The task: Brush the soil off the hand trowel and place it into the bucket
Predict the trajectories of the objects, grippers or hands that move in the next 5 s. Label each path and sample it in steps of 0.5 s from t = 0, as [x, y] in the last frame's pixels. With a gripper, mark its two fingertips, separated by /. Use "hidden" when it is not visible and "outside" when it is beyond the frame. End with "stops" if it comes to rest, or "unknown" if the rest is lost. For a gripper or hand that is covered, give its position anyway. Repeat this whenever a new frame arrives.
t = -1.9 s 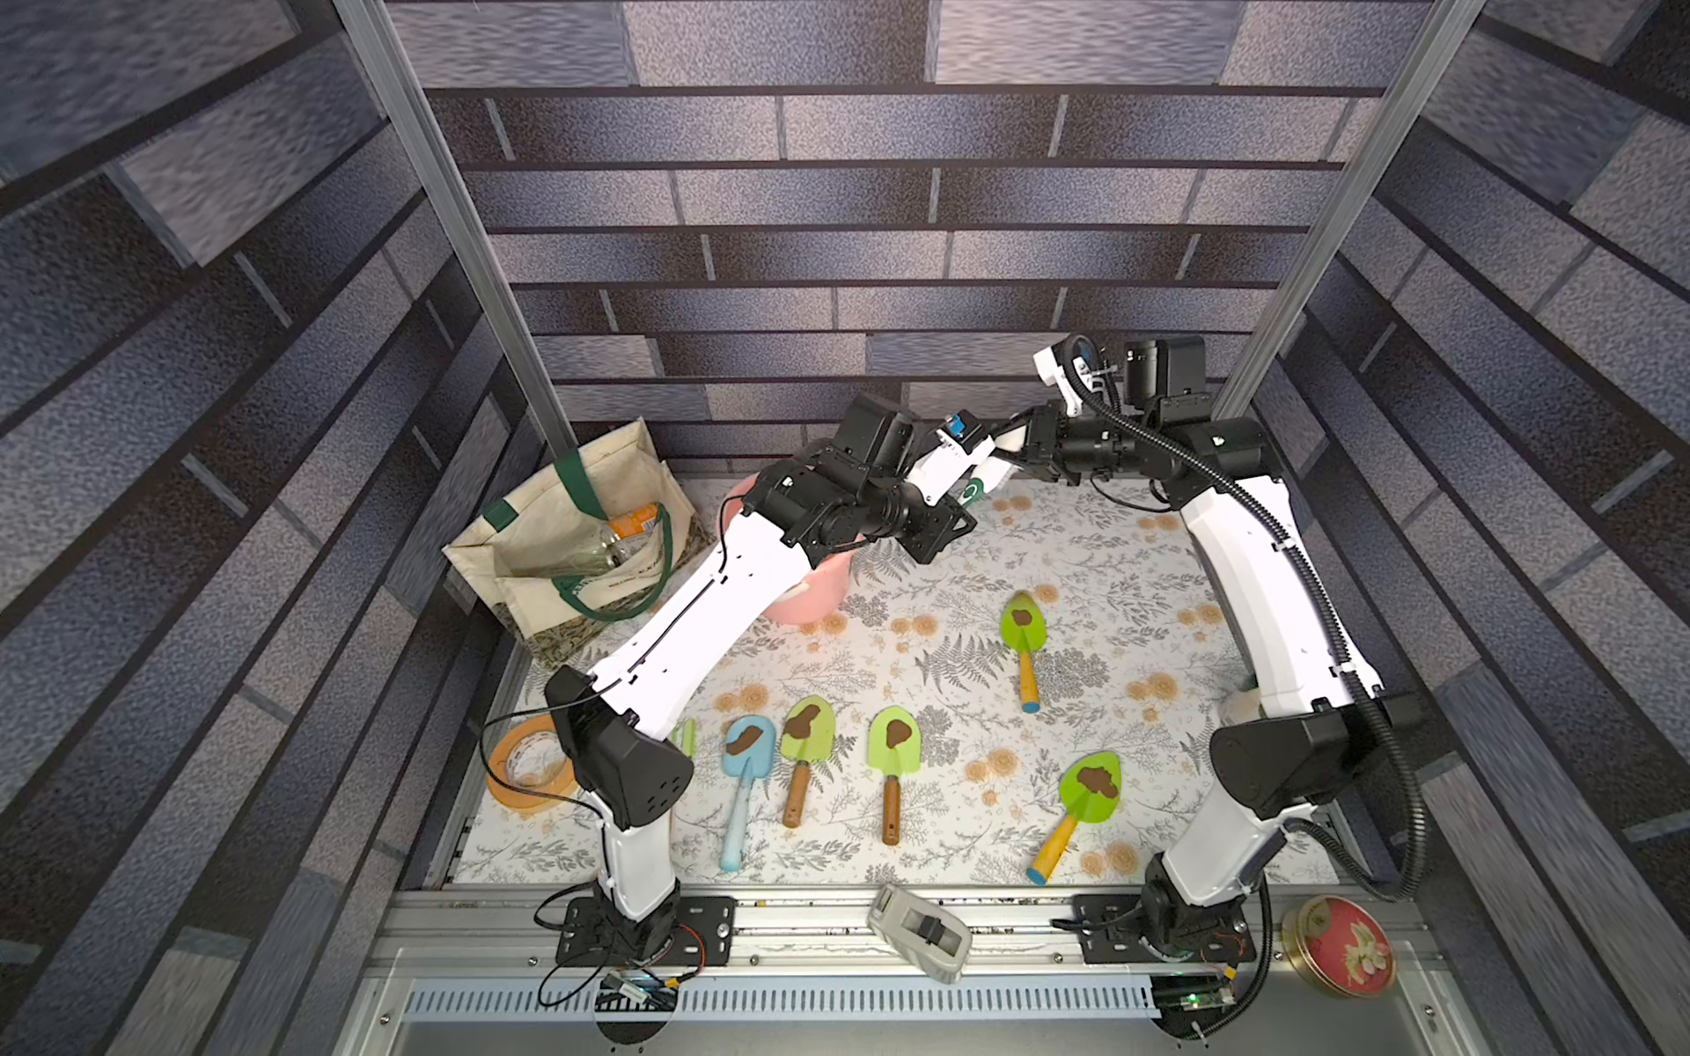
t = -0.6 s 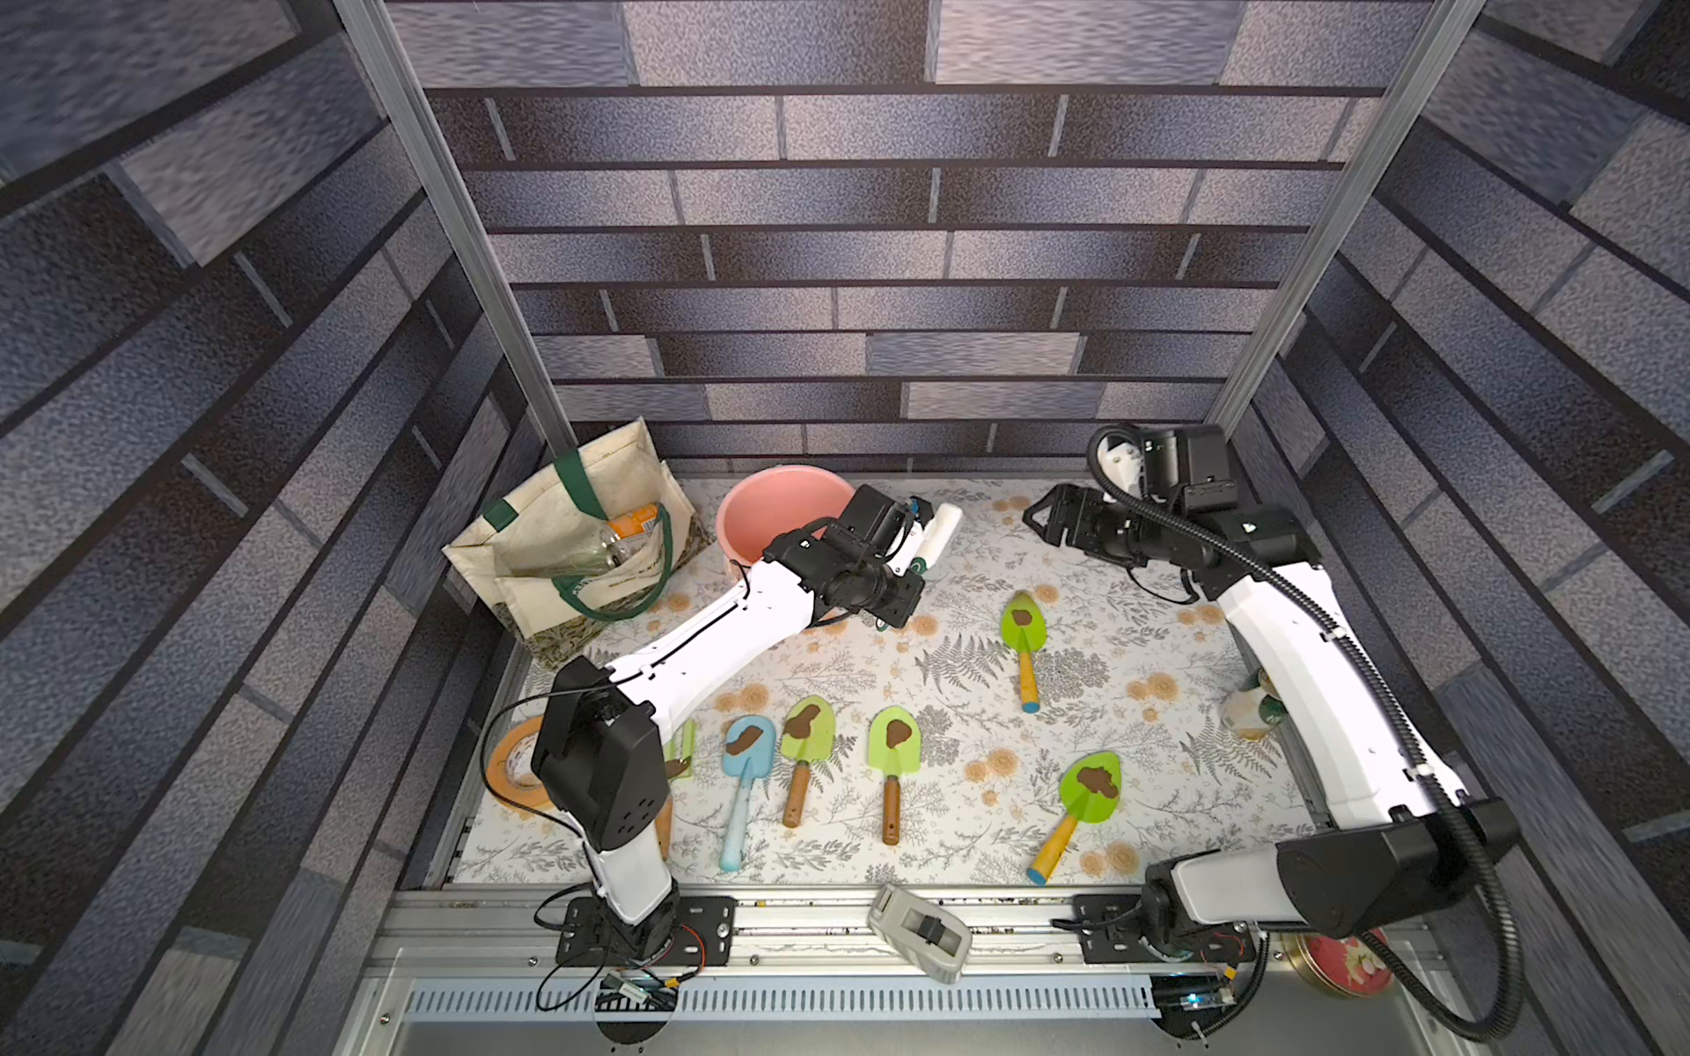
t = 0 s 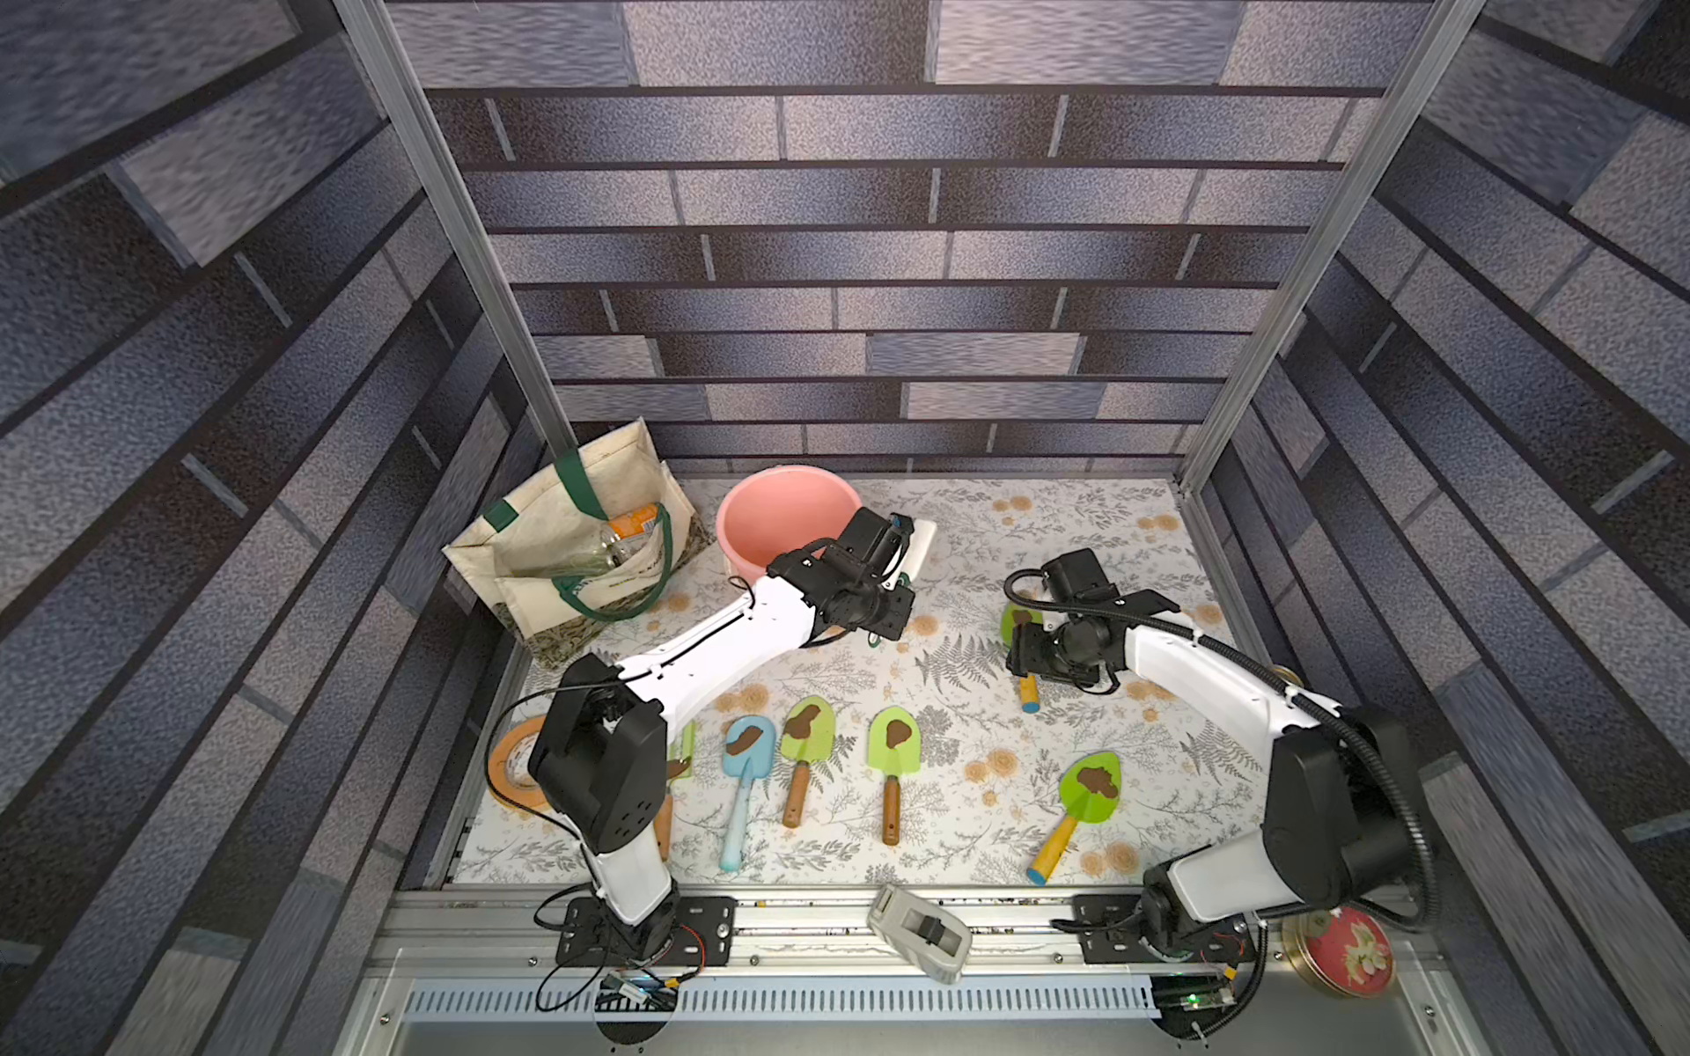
white brush with green handle: [908, 562] [910, 562] [913, 561] [931, 584] [954, 628] [960, 651] [956, 647] [949, 638] [939, 629] [945, 634] [956, 647]
robot's left gripper: [891, 607]/[902, 612] [892, 608]/[904, 613] [892, 608]/[904, 613] [913, 609]/[924, 615] [931, 658]/[941, 666] [935, 677]/[943, 685] [931, 674]/[939, 683] [916, 653]/[924, 661] [896, 647]/[905, 655] [914, 649]/[925, 657] [931, 673]/[941, 681]

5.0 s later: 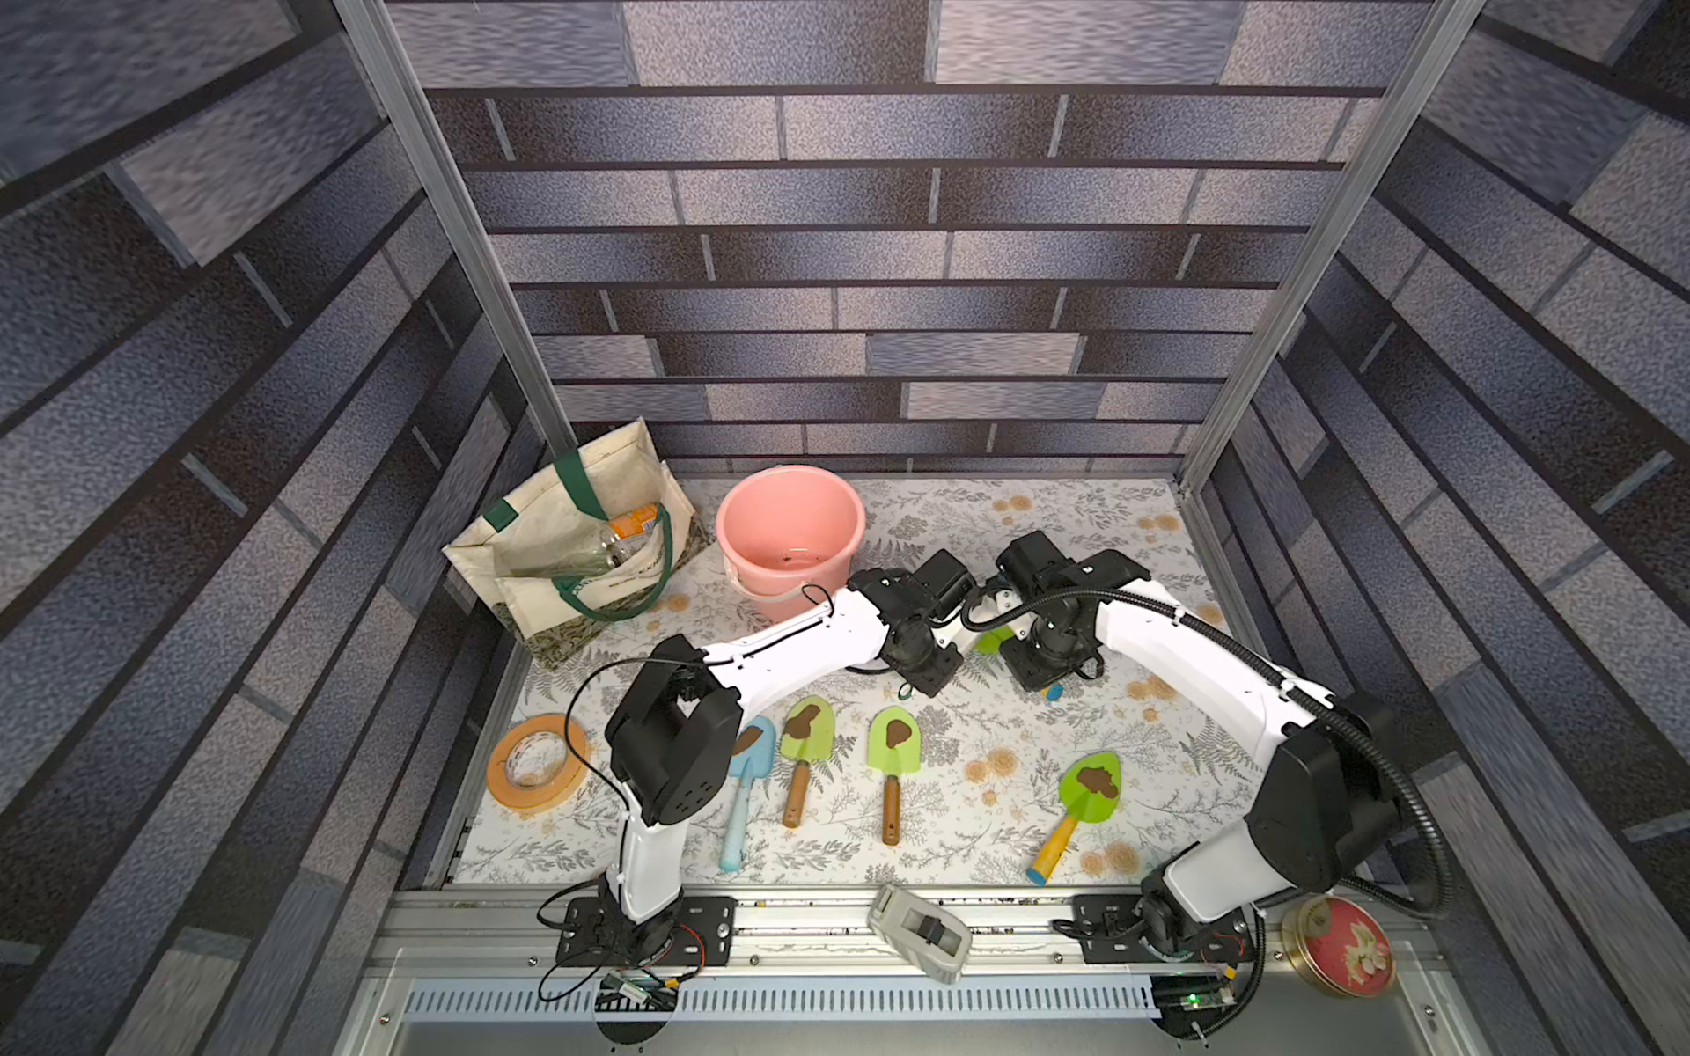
white brush with green handle: [956, 647] [956, 647] [945, 636] [919, 628] [892, 573] [897, 531] [893, 490] [919, 477] [919, 457] [927, 457] [935, 457]
green trowel with yellow handle: [1014, 649] [1019, 644] [1009, 649] [998, 657] [964, 591] [951, 550] [949, 492] [960, 461] [972, 459] [978, 463] [984, 466]
robot's left gripper: [930, 672]/[939, 680] [923, 671]/[932, 679] [911, 657]/[920, 666] [882, 655]/[893, 661] [875, 615]/[887, 619] [892, 587]/[904, 590] [901, 532]/[912, 535] [926, 518]/[936, 524] [927, 495]/[937, 501] [942, 466]/[951, 473] [938, 470]/[947, 476]
robot's right gripper: [1023, 680]/[1036, 673] [1028, 680]/[1042, 672] [1025, 687]/[1038, 679] [1014, 694]/[1028, 687] [961, 622]/[972, 627] [942, 562]/[945, 573] [951, 499]/[950, 512] [961, 473]/[960, 489] [972, 474]/[970, 490] [979, 477]/[977, 493] [986, 481]/[984, 496]

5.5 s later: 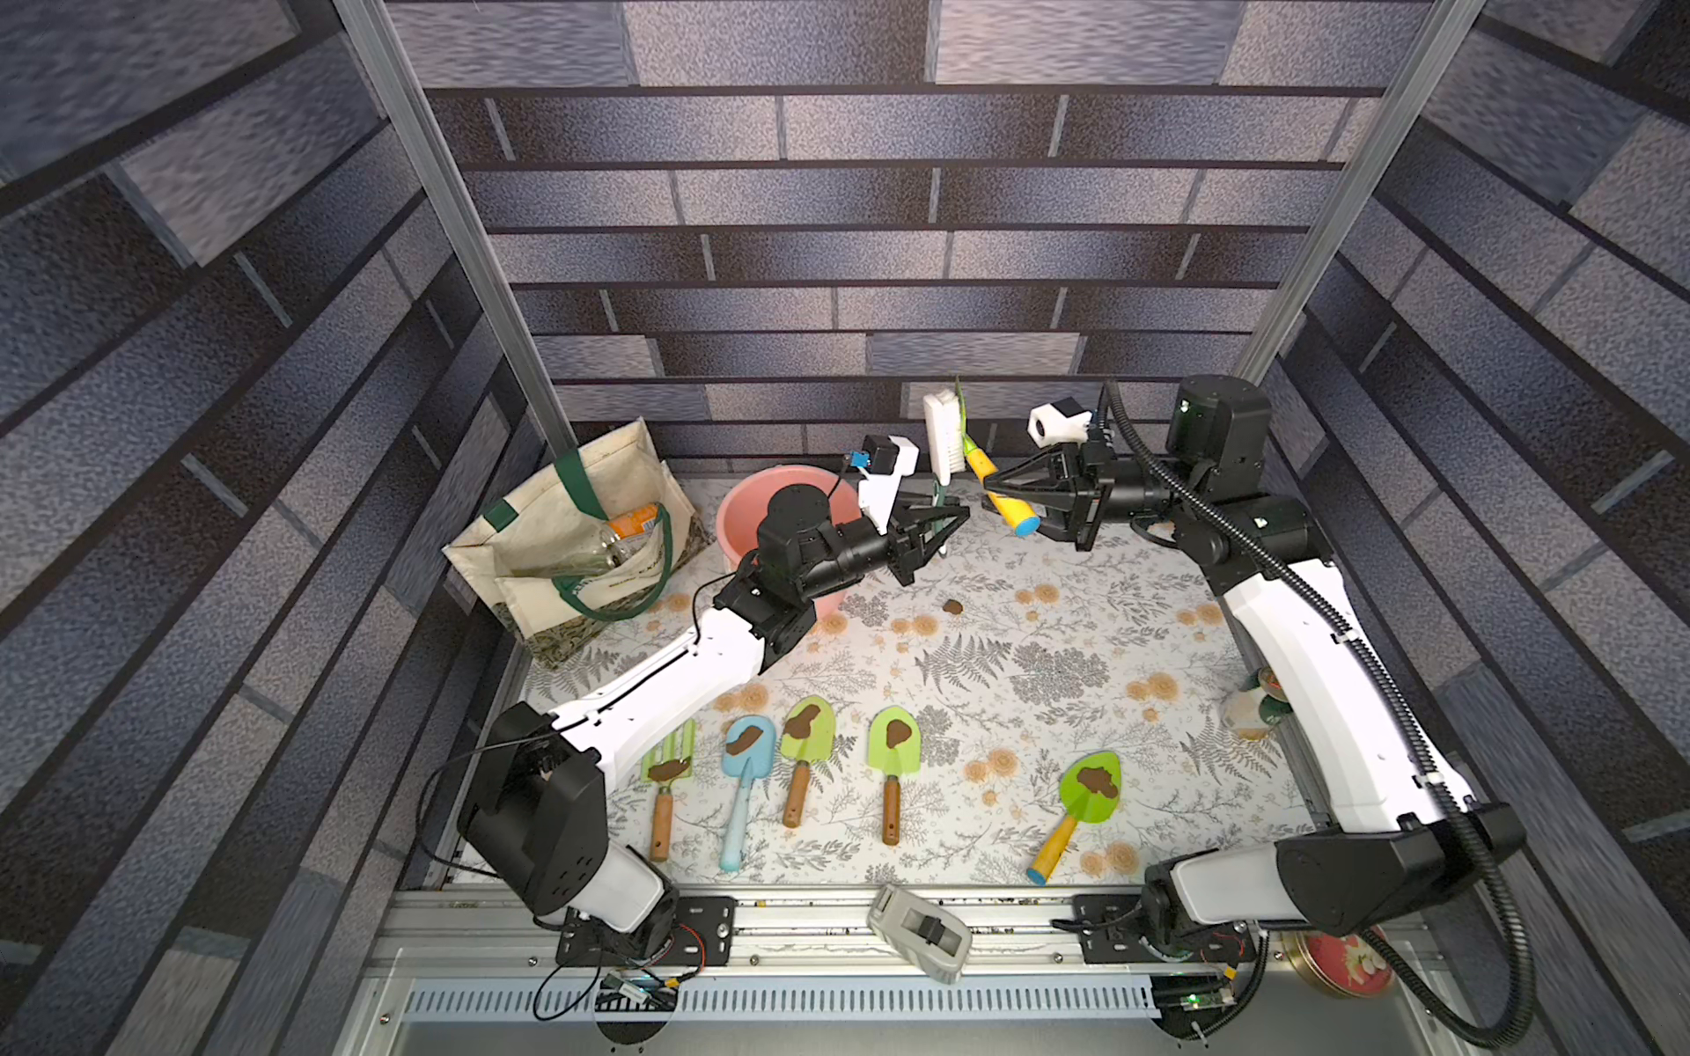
white brush with green handle: [943, 457] [956, 449] [959, 449] [962, 445] [950, 444] [865, 460] [779, 475] [741, 487] [735, 491] stops
green trowel with yellow handle: [990, 470] [998, 478] [1001, 491] [1001, 496] [999, 486] [959, 457] [857, 474] [800, 480] [794, 478] [784, 544] [782, 560]
robot's left gripper: [957, 502]/[965, 509] [980, 493]/[988, 501] [966, 493]/[973, 502] [966, 495]/[972, 504] [956, 484]/[963, 491] [862, 505]/[873, 510] [775, 522]/[789, 525] [755, 533]/[769, 535] [751, 537]/[765, 539] stops
robot's right gripper: [984, 487]/[982, 503] [987, 497]/[985, 512] [987, 514]/[986, 529] [988, 519]/[987, 535] [990, 516]/[989, 530] [947, 485]/[951, 496] [829, 497]/[839, 500] [796, 527]/[807, 526] [792, 522]/[806, 520] [784, 522]/[807, 518] [772, 481]/[795, 476]

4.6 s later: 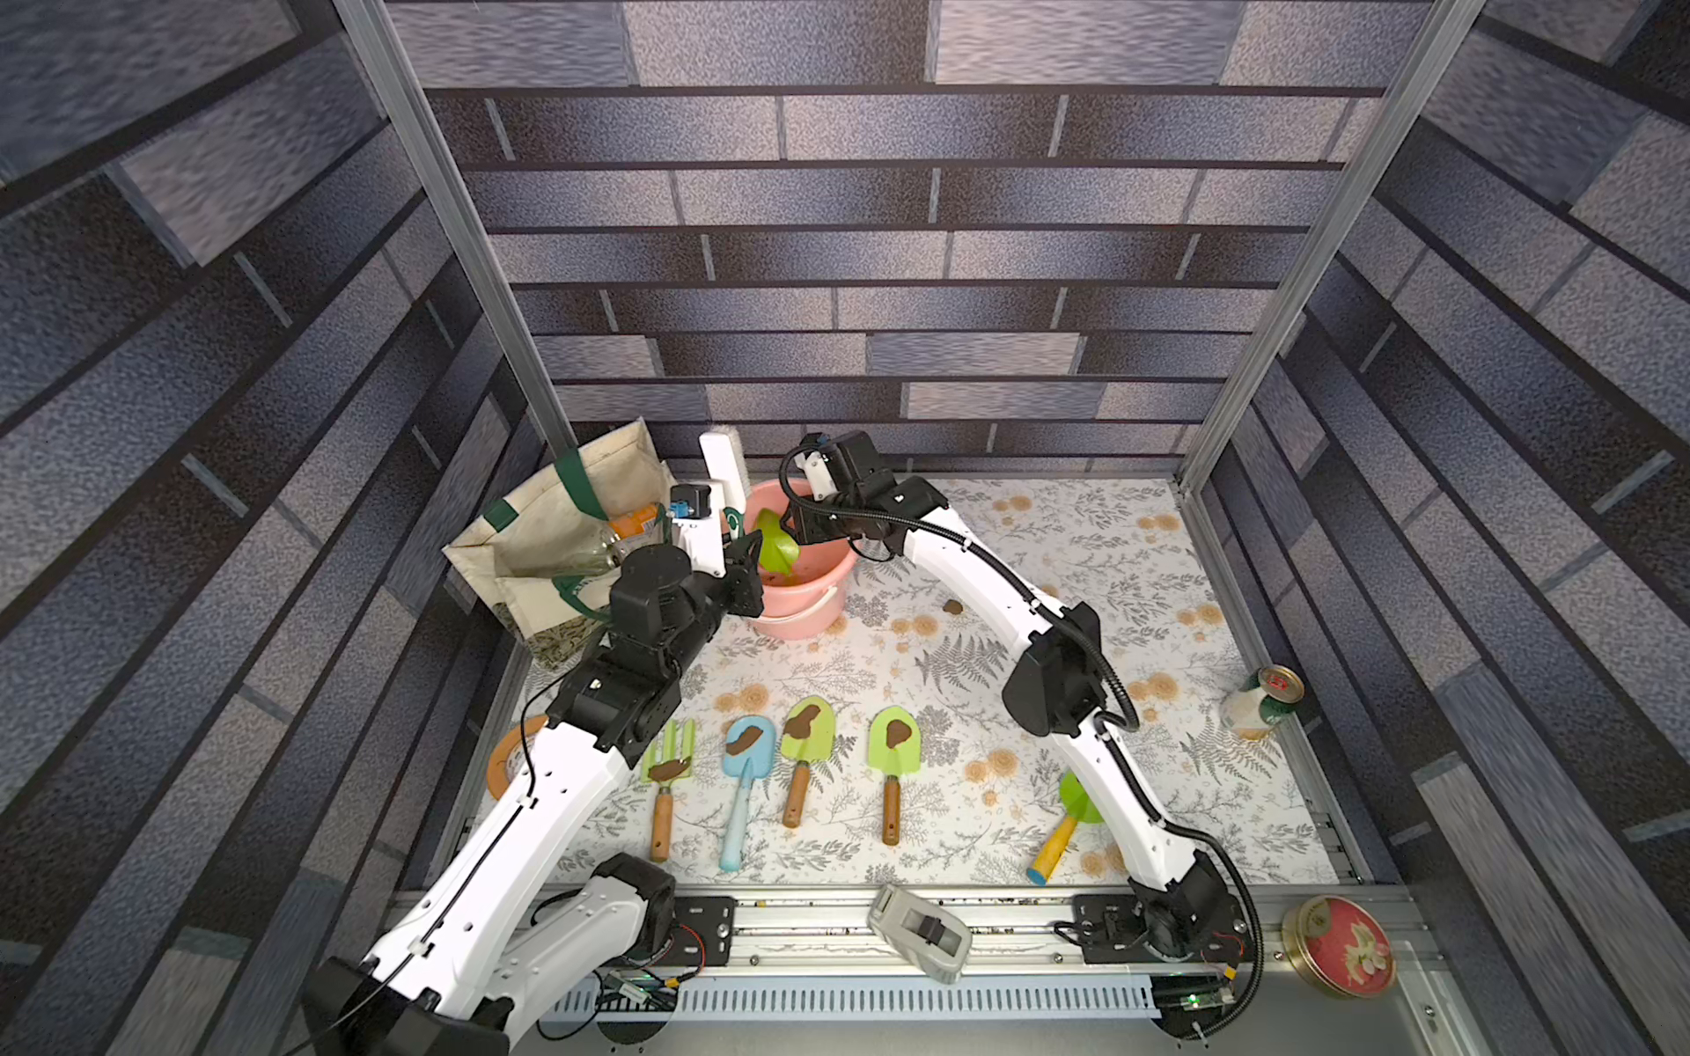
white brush with green handle: [726, 488] [721, 491] [758, 499] [786, 509] [810, 529] [792, 533] [788, 536] [778, 536] [771, 539] [833, 564] [890, 608]
light green trowel with wooden handle: [892, 768] [892, 768] [892, 768] [892, 768] [892, 768] [892, 768] [890, 769] [899, 753] [933, 710] [971, 671] [979, 646]
robot's left gripper: [744, 534]/[758, 535] [741, 535]/[755, 537] [772, 545]/[785, 546] [801, 550]/[813, 552] [820, 577]/[832, 581] [803, 581]/[816, 586] [799, 584]/[812, 589] [795, 586]/[808, 591] [773, 589]/[786, 592] [845, 616]/[857, 622] [893, 642]/[904, 648]
robot's right gripper: [782, 521]/[804, 517] [778, 467]/[802, 462] [900, 556]/[932, 551] [943, 746]/[989, 752] [881, 778]/[936, 778] [872, 804]/[914, 803] [882, 812]/[900, 810] [897, 798]/[911, 795] [953, 741]/[968, 735] [994, 699]/[1008, 692] [995, 667]/[1007, 658]

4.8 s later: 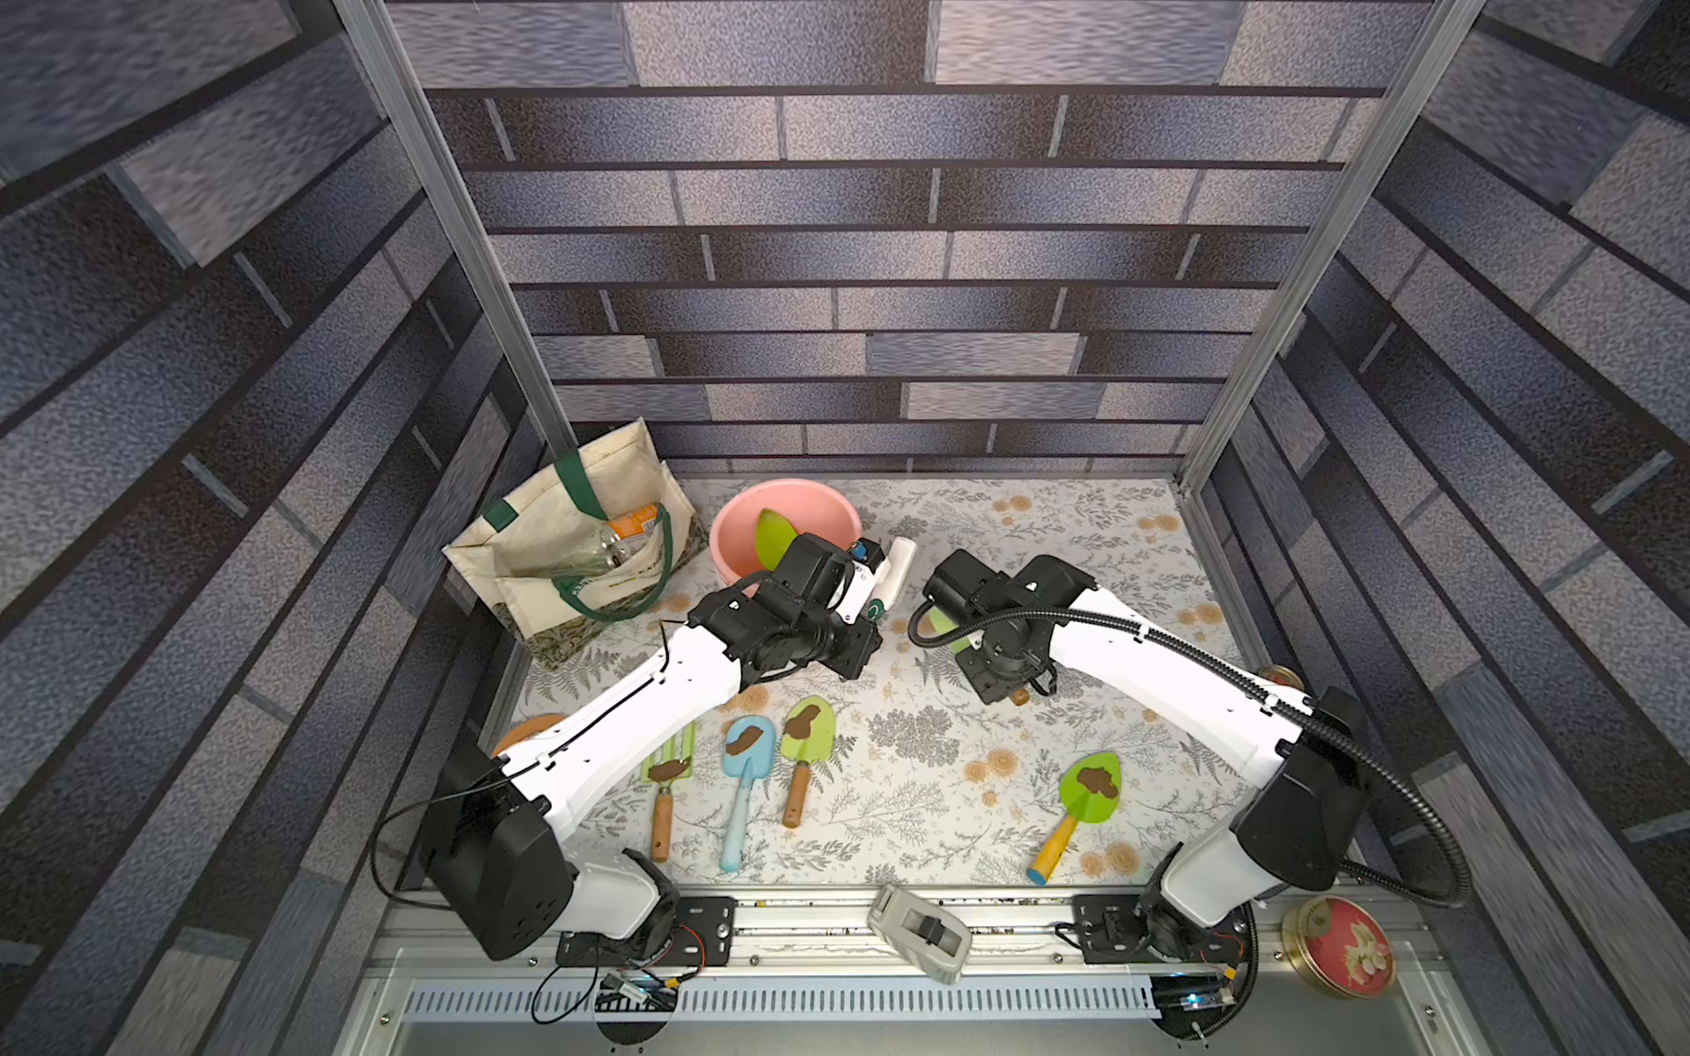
white brush with green handle: [879, 591] [906, 634] [924, 644] [926, 633] [931, 631] [937, 641] [934, 640] [926, 628] stops
light green trowel with wooden handle: [974, 652] [985, 636] [990, 628] [992, 645] [994, 653] [1001, 672] [1012, 712] [1021, 729] [1029, 746] [1031, 752] [1008, 716]
robot's left gripper: [869, 639]/[880, 645] [910, 670]/[921, 675] [924, 683]/[934, 689] [913, 650]/[924, 655] [924, 675]/[935, 679] [939, 697]/[949, 700] [924, 681]/[935, 685] [910, 674]/[921, 678] [903, 649]/[914, 652] stops
robot's right gripper: [997, 675]/[1010, 667] [995, 662]/[1007, 654] [1003, 654]/[1015, 646] [1013, 673]/[1026, 664] [1010, 680]/[1022, 672] [1007, 675]/[1019, 667] [1019, 676]/[1019, 676] [1016, 710]/[1047, 694] [1019, 776]/[1058, 769] [1015, 787]/[1040, 783] [1017, 770]/[1030, 766]

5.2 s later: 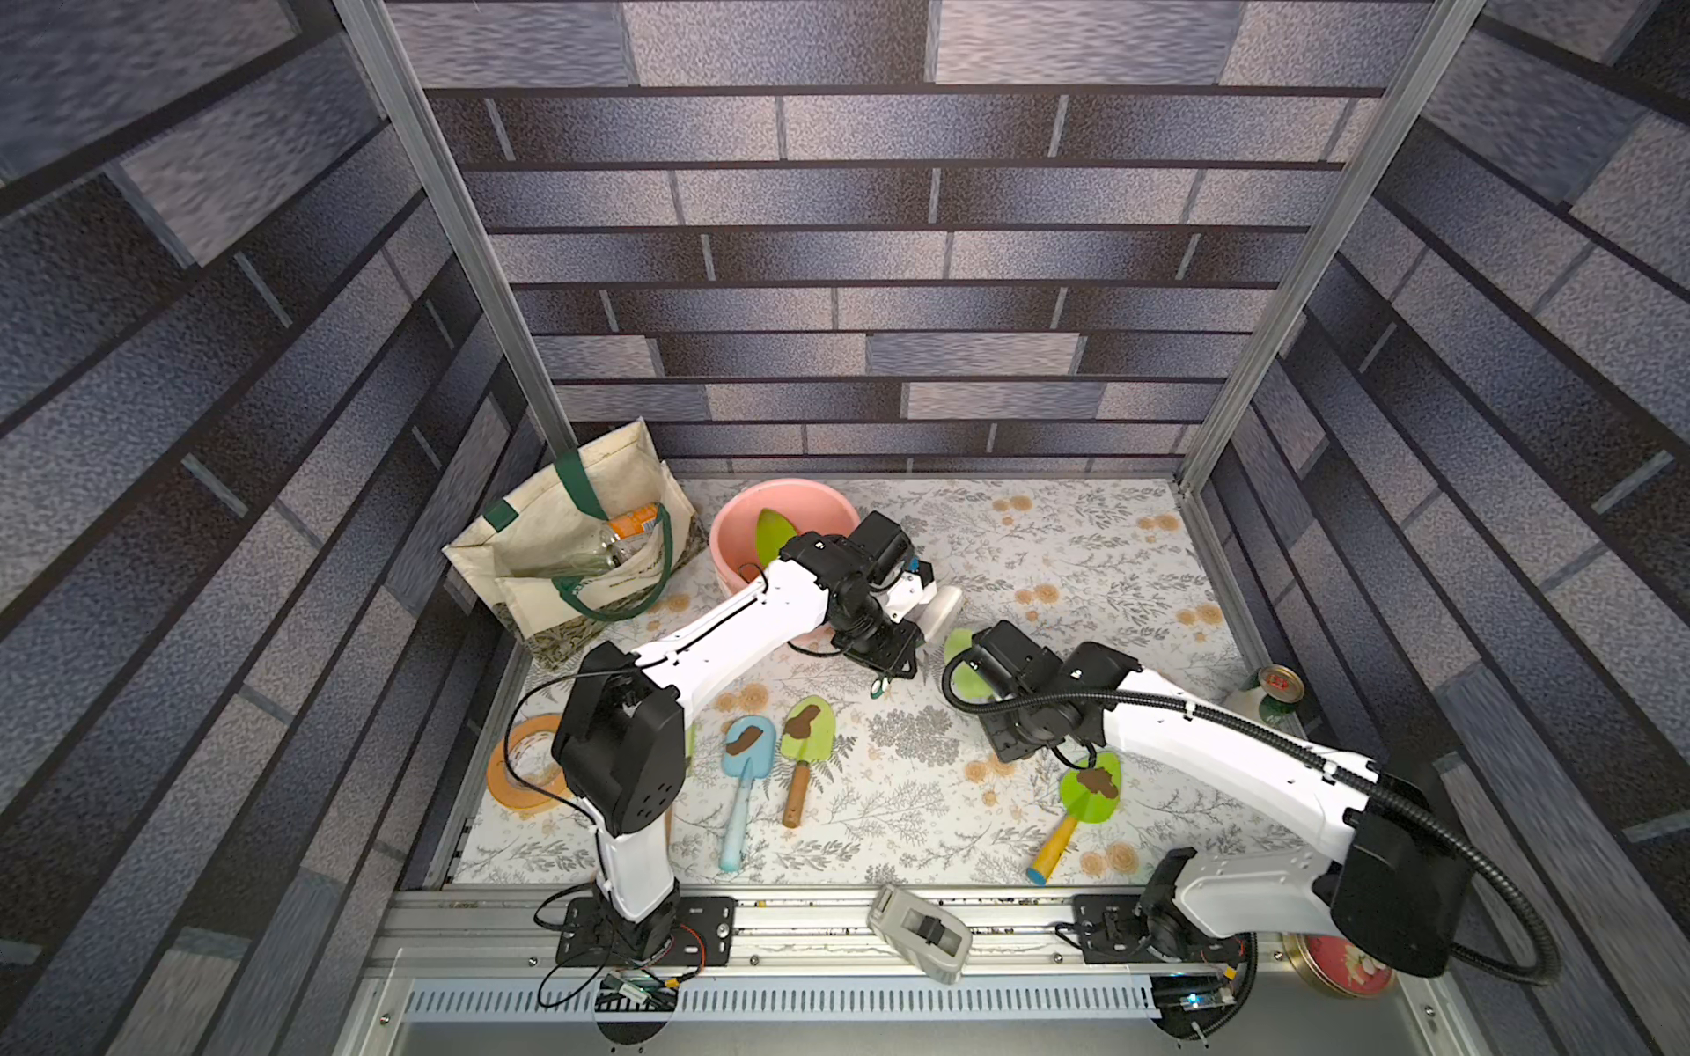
white brush with green handle: [922, 628] [915, 664] [916, 671] [902, 648] [887, 617] [891, 574] [905, 522] [927, 496] [945, 481] [942, 446] [882, 470]
light green trowel with wooden handle: [993, 692] [982, 692] [984, 694] [983, 687] [986, 627] [984, 564] [977, 523] [980, 489] [991, 483] [1003, 492] [993, 499]
robot's left gripper: [903, 673]/[914, 677] [895, 722]/[905, 728] [896, 727]/[906, 733] [883, 692]/[894, 697] [868, 655]/[879, 661] [867, 621]/[878, 627] [902, 554]/[913, 560] [928, 543]/[938, 550] [962, 520]/[972, 527] [960, 476]/[970, 482] [890, 513]/[901, 517]
robot's right gripper: [1000, 731]/[1013, 725] [995, 716]/[1006, 706] [1001, 711]/[1012, 700] [1010, 712]/[1021, 701] [996, 682]/[1009, 678] [961, 585]/[965, 593] [969, 557]/[971, 568] [985, 509]/[985, 522] [990, 514]/[990, 527] [1007, 525]/[1006, 537] [990, 528]/[992, 537]

